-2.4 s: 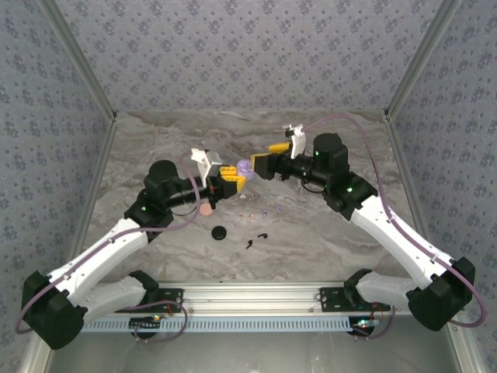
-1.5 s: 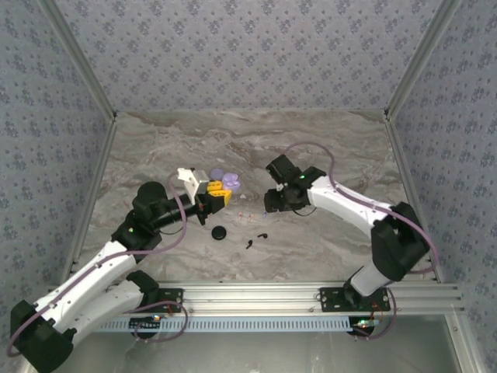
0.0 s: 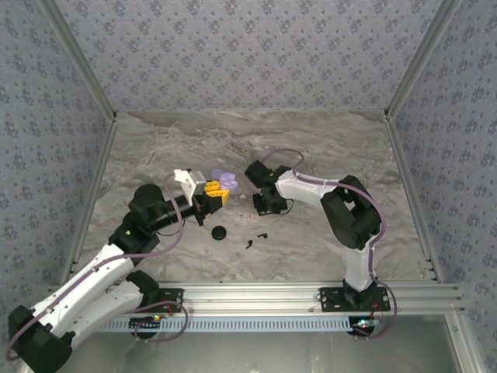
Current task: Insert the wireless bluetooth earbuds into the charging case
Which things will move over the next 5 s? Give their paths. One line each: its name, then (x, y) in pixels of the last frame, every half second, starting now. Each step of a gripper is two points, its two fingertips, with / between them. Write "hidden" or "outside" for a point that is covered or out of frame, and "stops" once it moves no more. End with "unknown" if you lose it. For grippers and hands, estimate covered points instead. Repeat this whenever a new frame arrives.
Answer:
purple charging case: (228, 183) (236, 184) (244, 186) (248, 187) (248, 188) (248, 187) (248, 186) (248, 186) (245, 186) (238, 179) (231, 173)
robot's left gripper: (226, 187)/(228, 191) (230, 187)/(232, 189) (242, 190)/(244, 192) (247, 191)/(248, 193) (247, 191)/(248, 193) (246, 190)/(247, 193) (246, 190)/(247, 193) (245, 190)/(247, 193) (245, 190)/(246, 192) (238, 183)/(240, 186) (229, 178)/(231, 181)
robot's right gripper: (263, 212)/(269, 211) (264, 200)/(268, 199) (269, 174)/(273, 172) (250, 167)/(254, 163) (246, 173)/(250, 170) (247, 178)/(250, 175) (246, 180)/(249, 176) (247, 182)/(250, 179) (242, 184)/(250, 174) (270, 164)/(288, 156) (277, 194)/(292, 192)

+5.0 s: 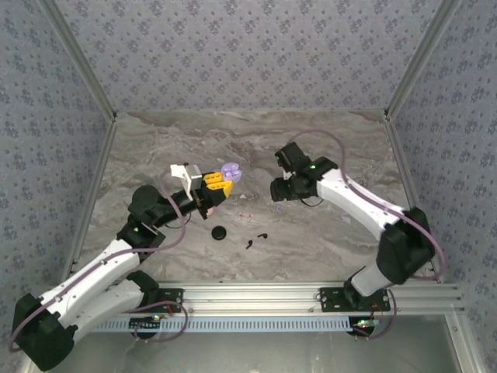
purple charging case: (231, 173) (228, 173) (228, 174) (228, 174) (231, 172) (243, 169) (247, 171) stops
purple earbud: (235, 173) (232, 174) (232, 175) (232, 175) (236, 173) (248, 170) (251, 172) hidden hidden hidden hidden
purple earbud: (278, 207) (278, 207) (278, 207) hidden hidden hidden (252, 169) stops
robot's left gripper: (229, 178)/(231, 181) (226, 179)/(228, 182) (226, 180)/(228, 183) (226, 180)/(228, 183) (228, 177)/(230, 181) (243, 175)/(244, 179) (247, 178)/(248, 181) stops
robot's right gripper: (277, 194)/(292, 192) (272, 205)/(283, 203) (273, 209)/(282, 206) (276, 206)/(280, 205) (277, 171)/(281, 171) (270, 154)/(273, 153) (256, 166)/(258, 164) (253, 167)/(255, 165) stops

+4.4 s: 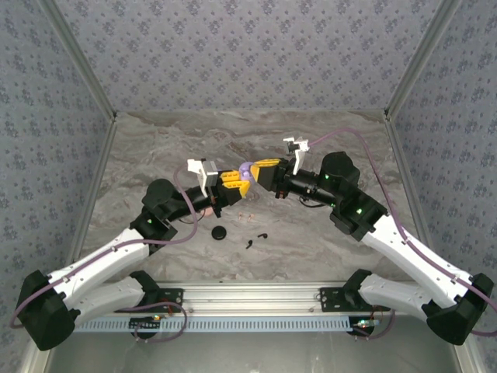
purple charging case: (248, 172) (249, 172) (249, 172) (249, 172) (249, 171) (247, 171) (246, 171) (243, 174) (240, 178) stops
purple earbud: hidden hidden (253, 173) (253, 173) (253, 172) (252, 172) (250, 172) (248, 175) (245, 179) stops
purple earbud: (249, 171) (251, 172) (252, 173) (252, 174) (255, 186) hidden hidden hidden hidden (315, 172) (315, 171)
robot's left gripper: (247, 178)/(248, 181) (247, 178)/(248, 181) (247, 178)/(248, 181) (247, 178)/(249, 182) (247, 178)/(248, 181) (246, 177)/(248, 180) (244, 177)/(245, 181) (242, 181)/(244, 185) (237, 184)/(239, 187) stops
robot's right gripper: (252, 168)/(254, 166) (251, 168)/(253, 166) (252, 168)/(254, 166) (257, 172)/(259, 170) (254, 172)/(262, 167) (264, 169)/(275, 163) (268, 169)/(280, 164) (299, 158)/(318, 160) (314, 174)/(330, 176) (310, 168)/(320, 168) (311, 168)/(317, 169)

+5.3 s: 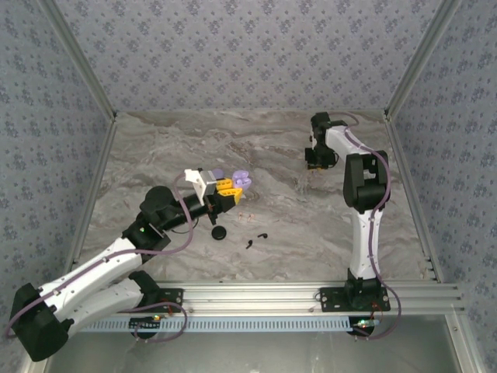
purple charging case: (241, 180) (243, 180) (249, 173) (259, 175) (262, 173) (263, 173) (263, 174) (264, 174) (264, 174) stops
purple earbud: (246, 180) (248, 180) (254, 174) (264, 176) (266, 175) (266, 175) hidden hidden hidden hidden hidden
purple earbud: (315, 171) (312, 166) (295, 159) (273, 168) (269, 168) (265, 171) (264, 172) (263, 174) (262, 176) hidden hidden
robot's left gripper: (239, 185)/(241, 189) (241, 185)/(243, 188) (248, 178)/(250, 181) (258, 180)/(260, 183) (260, 179)/(262, 183) (261, 179)/(263, 183) (262, 179)/(263, 183) (262, 179)/(263, 183) (263, 180)/(264, 184) stops
robot's right gripper: (312, 169)/(317, 169) (309, 156)/(313, 157) (297, 149)/(299, 150) (274, 160)/(277, 159) (268, 161)/(271, 160) (267, 164)/(269, 163) (269, 168)/(272, 168) (267, 170)/(270, 169) (266, 171)/(272, 170) (269, 173)/(285, 168) (259, 176)/(268, 168)

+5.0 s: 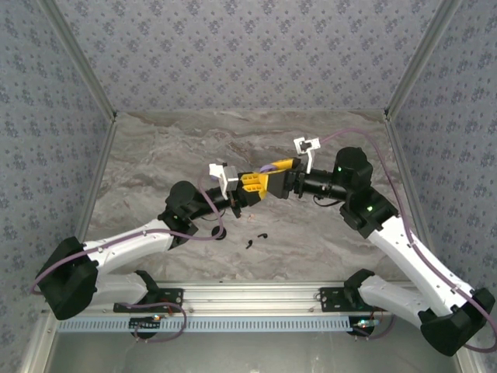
purple charging case: (268, 173) (270, 179) (270, 177) (256, 168) hidden hidden hidden hidden (245, 174) stops
robot's left gripper: (266, 180)/(268, 184) (268, 181)/(269, 185) (268, 180)/(270, 184) (252, 173)/(254, 174) (243, 172)/(245, 172) (245, 173)/(248, 173) (242, 175)/(248, 174) (237, 176)/(247, 174) (227, 163)/(240, 162) (187, 180)/(206, 174) (164, 189)/(184, 177)
robot's right gripper: (259, 177)/(268, 168) (265, 181)/(274, 168) (286, 164)/(310, 159) (314, 184)/(341, 188) (307, 204)/(332, 211) (310, 205)/(335, 211) (310, 206)/(336, 212) (310, 206)/(336, 213) (302, 210)/(327, 214) (271, 227)/(297, 223) (219, 231)/(246, 220)

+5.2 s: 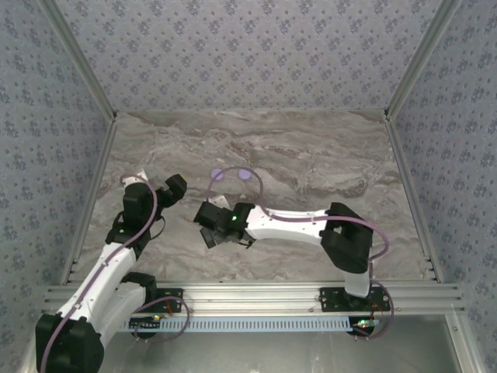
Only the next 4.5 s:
robot's left gripper: (160, 191)/(180, 178) (158, 193)/(178, 180) (158, 193)/(178, 180) (162, 193)/(182, 181) (199, 185)/(210, 181) (234, 191)/(241, 194) (256, 198)/(262, 202) (268, 199)/(272, 202) (271, 200)/(273, 201) (266, 195)/(267, 196)
robot's right gripper: (213, 234)/(238, 222) (214, 237)/(230, 230) (214, 236)/(229, 229) (222, 234)/(234, 227) (251, 204)/(264, 196) (271, 201)/(282, 188) (270, 205)/(279, 191) (267, 205)/(277, 191) (265, 209)/(280, 188) (273, 212)/(293, 188)

